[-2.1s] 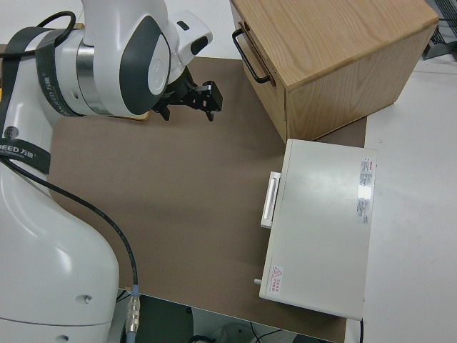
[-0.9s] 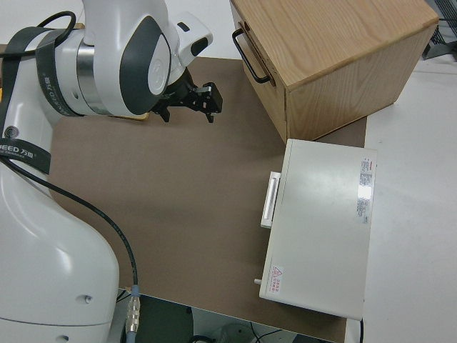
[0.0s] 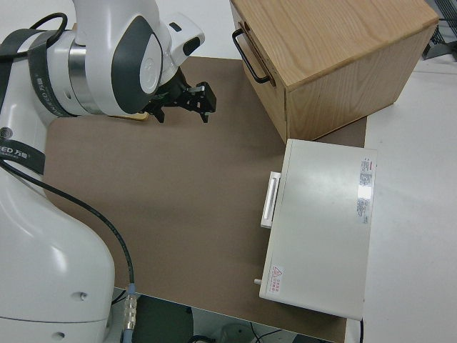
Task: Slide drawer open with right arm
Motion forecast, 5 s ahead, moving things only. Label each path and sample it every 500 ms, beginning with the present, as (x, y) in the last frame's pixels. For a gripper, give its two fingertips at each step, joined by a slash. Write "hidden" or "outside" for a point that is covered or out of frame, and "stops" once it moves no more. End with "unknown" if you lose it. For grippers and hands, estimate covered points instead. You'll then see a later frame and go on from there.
robot's right gripper: (206, 120)/(165, 120) (205, 117)/(165, 118) (208, 112)/(169, 115) (213, 108)/(176, 117) (213, 103)/(176, 114) (213, 103)/(177, 115) (215, 99)/(179, 113) (211, 92)/(178, 111) (198, 80)/(174, 105) (198, 73)/(183, 99) (202, 63)/(196, 88)

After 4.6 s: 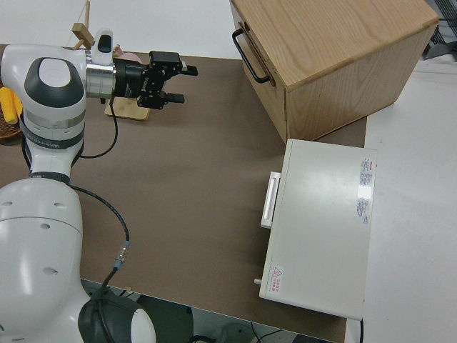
wooden drawer with black handle: (306, 44) (306, 44) (306, 44) (306, 44) (306, 44) (306, 44) (306, 44) (304, 45) (297, 48) (277, 57) (257, 66)
robot's right gripper: (198, 73)/(185, 98) (201, 61)/(197, 86) (203, 59)/(203, 83) (216, 53)/(219, 78) (233, 49)/(237, 75) (243, 44)/(247, 70) (252, 46)/(254, 61) (254, 51)/(255, 57) (248, 53)/(249, 59) (224, 65)/(225, 71) (200, 77)/(201, 82)

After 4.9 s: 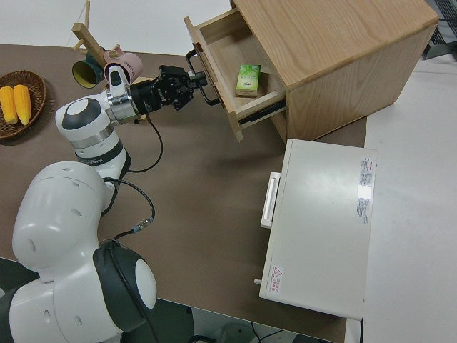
wooden drawer with black handle: (261, 64) (244, 72) (227, 79) (211, 87) stops
small green packet: (248, 80) (231, 88) (214, 96) (199, 104) stops
robot's right gripper: (207, 74)/(208, 79) (180, 87)/(181, 92) (159, 96)/(161, 101) (153, 100)/(155, 105) (147, 99)/(151, 109) (123, 91)/(134, 115) (119, 93)/(130, 119) (117, 112)/(122, 139) (117, 125)/(104, 148) (132, 138)/(105, 153) (163, 141)/(125, 148)

